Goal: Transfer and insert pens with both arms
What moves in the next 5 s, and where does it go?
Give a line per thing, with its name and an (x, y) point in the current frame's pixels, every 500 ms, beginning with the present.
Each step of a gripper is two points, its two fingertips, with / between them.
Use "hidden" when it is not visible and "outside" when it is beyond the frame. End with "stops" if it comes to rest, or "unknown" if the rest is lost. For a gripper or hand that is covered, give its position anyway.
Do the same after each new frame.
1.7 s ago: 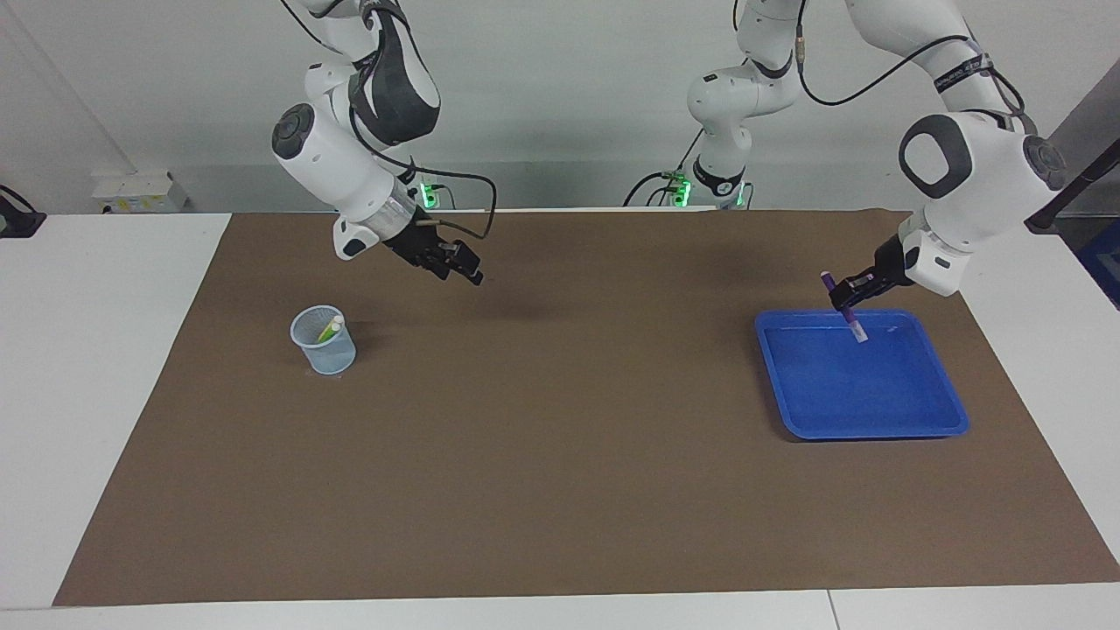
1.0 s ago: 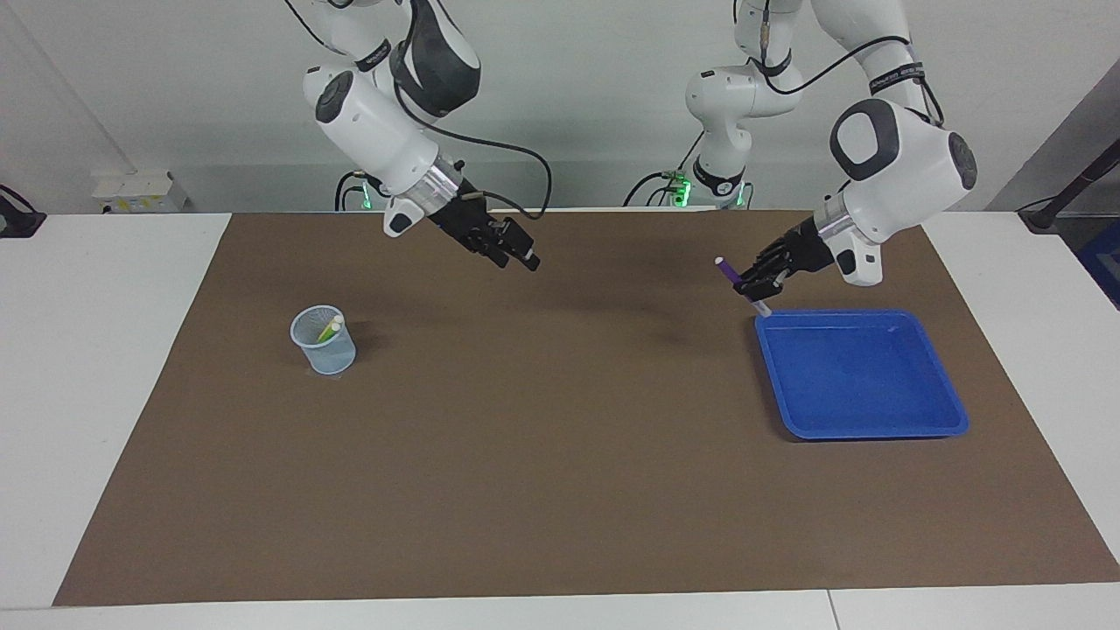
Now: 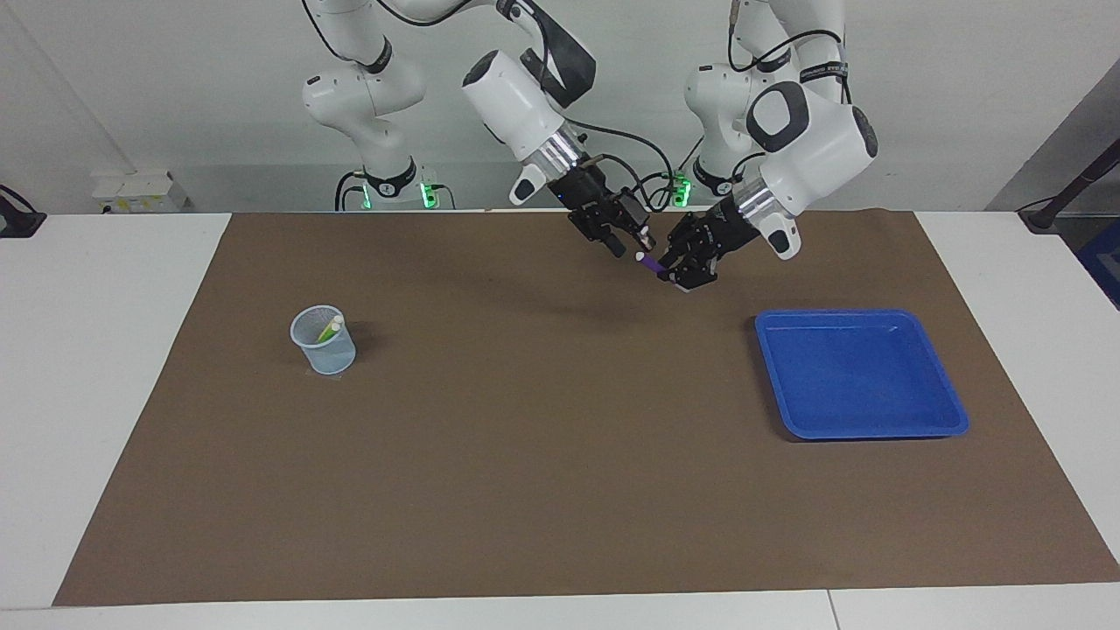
purple pen: (663, 273) (662, 272) (661, 270) (661, 268) (663, 268) (663, 268) (636, 281) (543, 291) (417, 268) (320, 286) (314, 315)
robot's left gripper: (661, 282)/(658, 272) (658, 280)/(656, 270) (658, 279)/(655, 269) (658, 277)/(656, 267) (661, 276)/(658, 267) (661, 276)/(659, 267) (661, 279)/(655, 248) (663, 279)/(660, 244) (681, 274)/(704, 253) (780, 276)/(820, 268) (821, 274)/(867, 267)
robot's right gripper: (625, 255)/(652, 249) (633, 263)/(657, 258) (638, 260)/(660, 256) (645, 261)/(659, 258) (646, 264)/(653, 263) (645, 265)/(652, 264) (623, 281)/(631, 279) (539, 303)/(549, 299) (416, 271)/(426, 266) (324, 286)/(332, 279) (321, 317)/(329, 310)

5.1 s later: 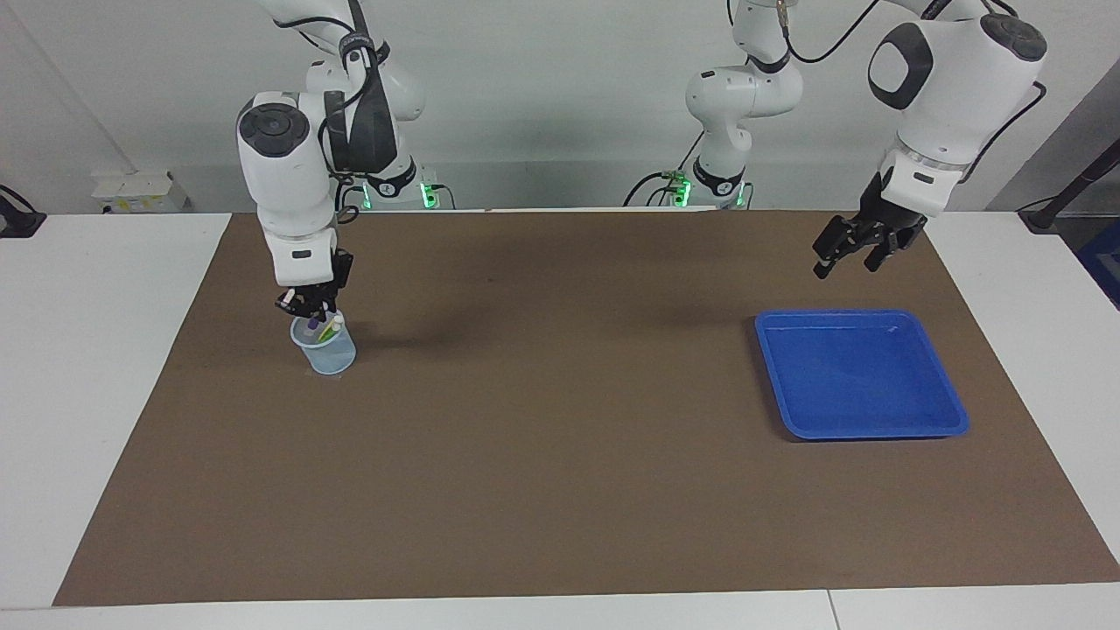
purple pen: (315, 319) (319, 331) (323, 337) stops
robot's left gripper: (823, 274)/(869, 267) (848, 247)/(899, 239) (869, 219)/(926, 208) (866, 223)/(926, 215) (855, 233)/(914, 225) (859, 241)/(917, 232) (856, 242)/(914, 234) (851, 244)/(908, 237) stops
robot's right gripper: (322, 320)/(330, 313) (331, 333)/(339, 326) (326, 336)/(335, 328) (318, 334)/(350, 305) (298, 286)/(334, 256) (277, 270)/(331, 246) (275, 265)/(331, 246) (272, 273)/(331, 254) (277, 262)/(338, 247) (277, 255)/(337, 245) (276, 268)/(337, 258)

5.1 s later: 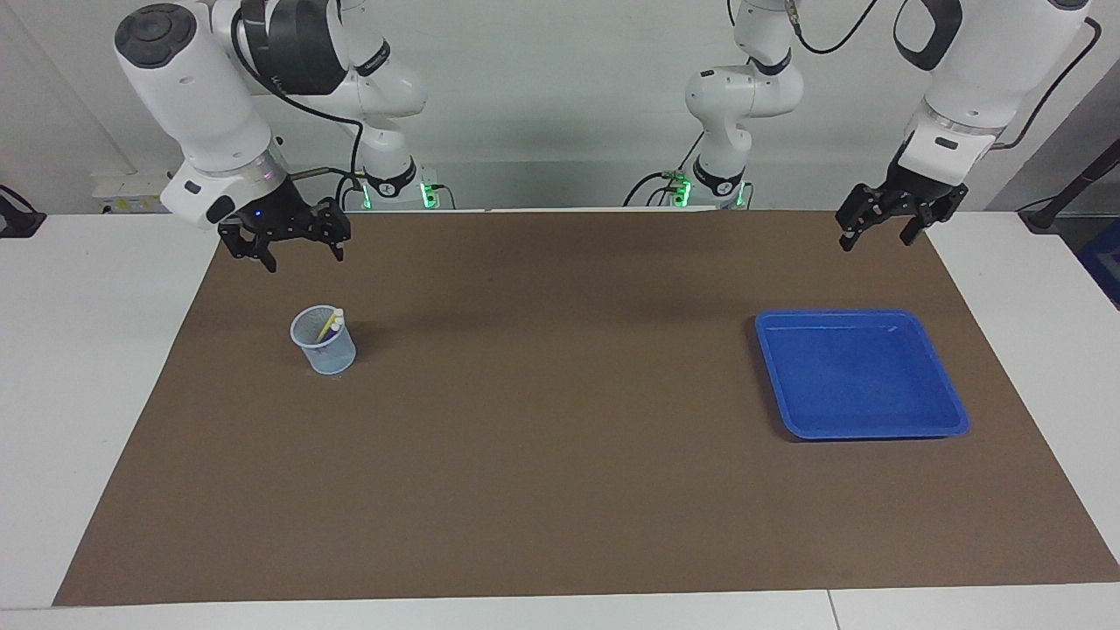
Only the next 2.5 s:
robot's right gripper: (277, 267)/(338, 257) (276, 266)/(338, 255) (275, 265)/(336, 255) (272, 266)/(334, 257) (245, 266)/(308, 260) (230, 262)/(294, 257)

